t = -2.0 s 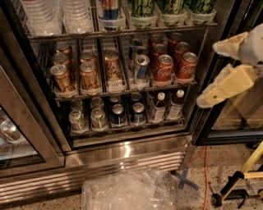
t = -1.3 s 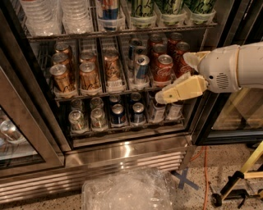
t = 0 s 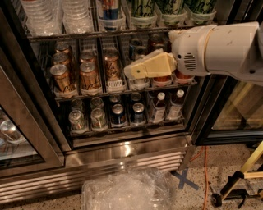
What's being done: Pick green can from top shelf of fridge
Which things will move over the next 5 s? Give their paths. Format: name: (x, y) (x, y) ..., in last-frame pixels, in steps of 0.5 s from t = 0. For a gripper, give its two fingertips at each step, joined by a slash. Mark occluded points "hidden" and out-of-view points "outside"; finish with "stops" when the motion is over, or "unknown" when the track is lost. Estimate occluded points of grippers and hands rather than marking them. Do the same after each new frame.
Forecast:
robot gripper: (126, 72)/(170, 34) (110, 62)/(167, 31) (109, 53)/(174, 30) (114, 43)/(167, 25) (119, 33)/(159, 20) (125, 25)/(152, 17) (127, 21)/(153, 15) (122, 16)/(158, 7) (120, 11)/(160, 4) (120, 5)/(160, 2) (120, 0)/(159, 0)

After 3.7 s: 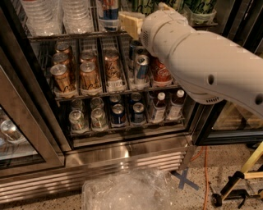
robot gripper: (120, 14)/(160, 5) (120, 9)/(160, 3) (120, 4)/(160, 1) (120, 0)/(159, 0) (121, 0)/(159, 0) (121, 0)/(158, 0) (121, 0)/(157, 0) (127, 0)/(154, 0) stops

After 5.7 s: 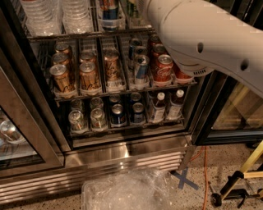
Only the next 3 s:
green LaCroix can: (145, 3) (133, 14) (132, 19) (127, 19) (122, 20) (119, 36) (105, 56)
robot gripper: (129, 0)/(153, 0) (115, 1)/(137, 0) (115, 4)/(136, 0) (109, 4)/(130, 0) (104, 6)/(123, 0) (99, 25)/(115, 19) (83, 45)/(98, 37)

